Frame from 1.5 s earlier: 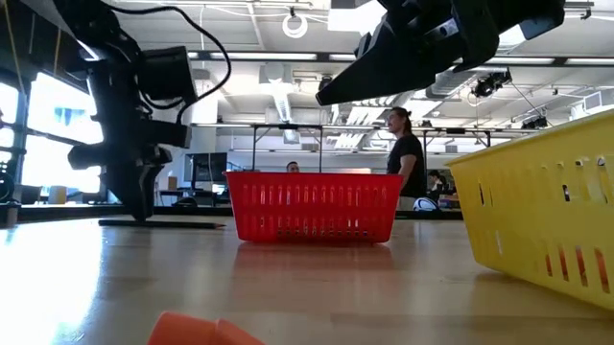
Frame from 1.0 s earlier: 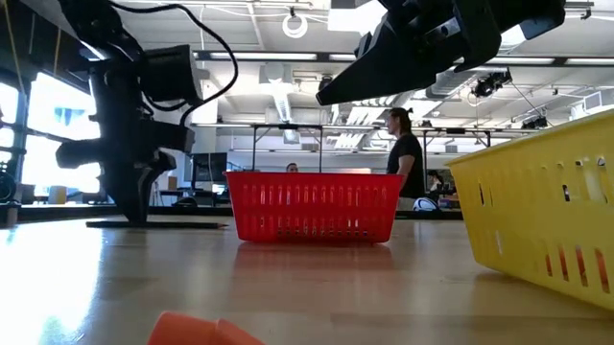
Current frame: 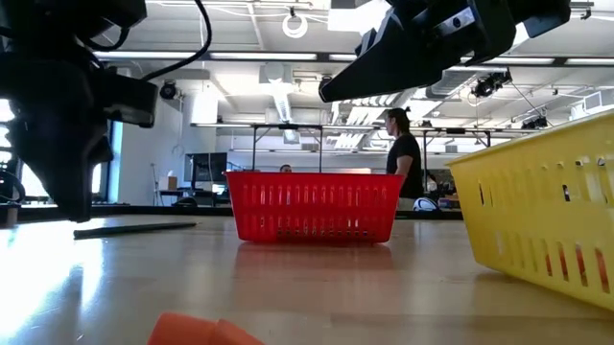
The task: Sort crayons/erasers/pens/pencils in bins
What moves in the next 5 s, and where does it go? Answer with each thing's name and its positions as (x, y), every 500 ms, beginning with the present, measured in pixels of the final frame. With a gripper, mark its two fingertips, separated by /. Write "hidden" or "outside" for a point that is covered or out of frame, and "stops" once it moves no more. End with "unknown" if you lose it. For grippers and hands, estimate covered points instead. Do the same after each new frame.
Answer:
dark green pencil: (134, 229) (128, 229) (121, 229) (101, 230) (94, 230) (98, 232) (105, 235) (111, 237) (111, 250) (129, 253) (139, 253)
robot's left gripper: (87, 208)/(82, 205) (90, 224)/(89, 223) (69, 224)/(67, 224) (23, 191)/(19, 189) (28, 206)/(17, 207) (21, 229)/(13, 232) (12, 234)/(11, 234) outside outside outside outside
robot's right gripper: (325, 97)/(324, 97) (325, 96)/(324, 96) (324, 96)/(324, 96) (324, 95)/(323, 96) (324, 95)/(323, 95) (325, 94)/(324, 94) (315, 76)/(314, 77) (251, 47)/(251, 49) (269, 92)/(272, 101) (291, 174)/(298, 183) (269, 198)/(278, 201)

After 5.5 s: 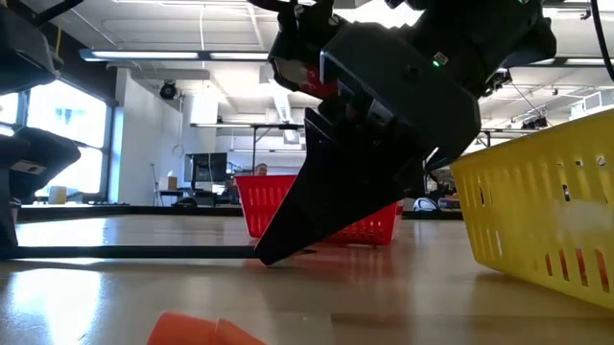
dark green pencil: (156, 252) (162, 252) (167, 252) (173, 252) (164, 197) (156, 124) (151, 112) (149, 118) (192, 139) (210, 53) (242, 10)
robot's left gripper: (4, 262)/(3, 262) (3, 261)/(2, 261) outside (1, 184)/outside (16, 144)/outside (66, 103)/(7, 55) (17, 151)/outside outside (82, 197)/(81, 196) (149, 112)/(149, 112) (242, 39)/(242, 39)
robot's right gripper: (269, 261)/(277, 254) (277, 265)/(280, 262) (283, 268)/(283, 267) (288, 259)/(288, 258) (288, 208)/(287, 207) (278, 115)/(276, 114) (275, 110)/(274, 109) (276, 107)/(275, 106) (289, 31)/(279, 22) (384, 78)/(376, 63) (353, 61)/(353, 61)

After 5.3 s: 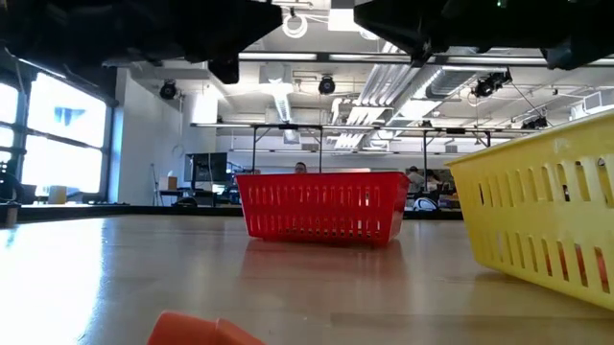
dark green pencil: (268, 1) (279, 2) (297, 3) (319, 3) (320, 3) (320, 3) (320, 3) (321, 3) (323, 3) (323, 3) (323, 22)
robot's left gripper: (281, 8)/(281, 7) (294, 9)/(294, 9) (317, 21)/(317, 20) (332, 18)/(332, 17) (332, 19)/(332, 19) (331, 19)/(331, 19) (331, 18)/(331, 18) (332, 22)/(332, 21) (332, 26)/(332, 25) (332, 28)/(332, 27) (331, 34)/(332, 26)
robot's right gripper: (355, 13)/(355, 16) outside outside outside outside outside outside outside outside outside outside

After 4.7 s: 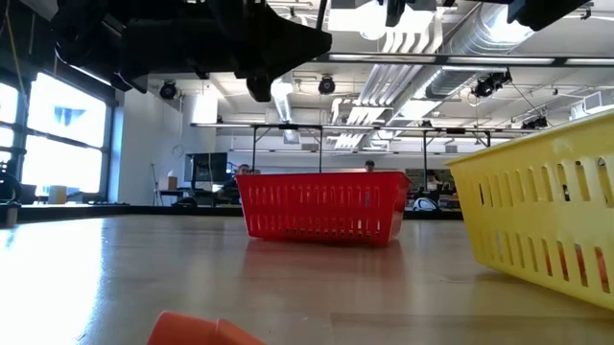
dark green pencil: (323, 3) (322, 34) (321, 66) (319, 98) (311, 161) (306, 166) hidden hidden hidden hidden hidden
robot's left gripper: (332, 31)/(332, 29) (331, 44)/(332, 34) (306, 65)/(307, 57) (260, 71)/(259, 70) (256, 62)/(256, 62) (257, 55)/(257, 55) (257, 56)/(257, 56) (254, 73)/(254, 73) (231, 150)/(231, 150) (238, 176)/(238, 176) (229, 149)/(229, 149)
robot's right gripper: outside outside outside (312, 80)/(313, 80) (303, 152)/(303, 152) (300, 160)/(301, 160) (305, 166)/(306, 163) (313, 138)/(314, 137) (359, 133)/(359, 133) (433, 175)/(433, 175) (398, 183)/(398, 183)

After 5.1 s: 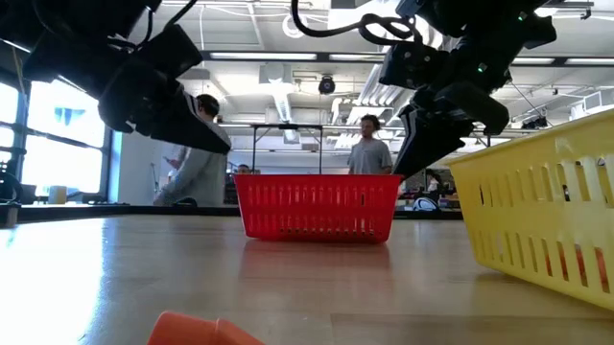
robot's left gripper: (230, 142)/(230, 142) (231, 134)/(231, 134) (233, 131)/(233, 131) (249, 125)/(249, 125) (256, 125)/(256, 125) (256, 126)/(256, 126) (253, 132)/(253, 132) (250, 137)/(250, 137) stops
robot's right gripper: (395, 182)/(395, 182) (400, 168)/(400, 168) (390, 186)/(390, 186) (382, 150)/(382, 150) (381, 176)/(381, 176) (380, 188)/(379, 188) (387, 196)/(387, 196) (384, 192)/(384, 192) (386, 202)/(386, 202) (388, 212)/(388, 212) (396, 216)/(396, 216)

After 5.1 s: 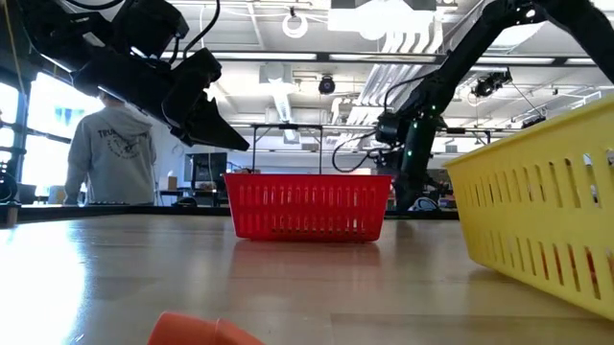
yellow plastic basket: (551, 207) (551, 207) (551, 207) (551, 207) (547, 199) (551, 185) (558, 186) (561, 186) (571, 151) (569, 165) (558, 208)
robot's left gripper: (249, 139)/(249, 139) (248, 140)/(248, 140) (248, 139)/(248, 139) (247, 139)/(247, 139) (245, 140)/(245, 140) (244, 142)/(244, 142) (244, 141)/(244, 141) (239, 148)/(239, 148) stops
robot's right gripper: (398, 216)/(398, 216) (396, 210)/(397, 208) (390, 209)/(391, 206) (384, 210)/(383, 207) (378, 215)/(377, 212) (382, 217)/(381, 215) (389, 217)/(387, 216) (405, 216)/(402, 215) (405, 219)/(402, 218) (400, 219)/(400, 219) (392, 199)/(392, 199)

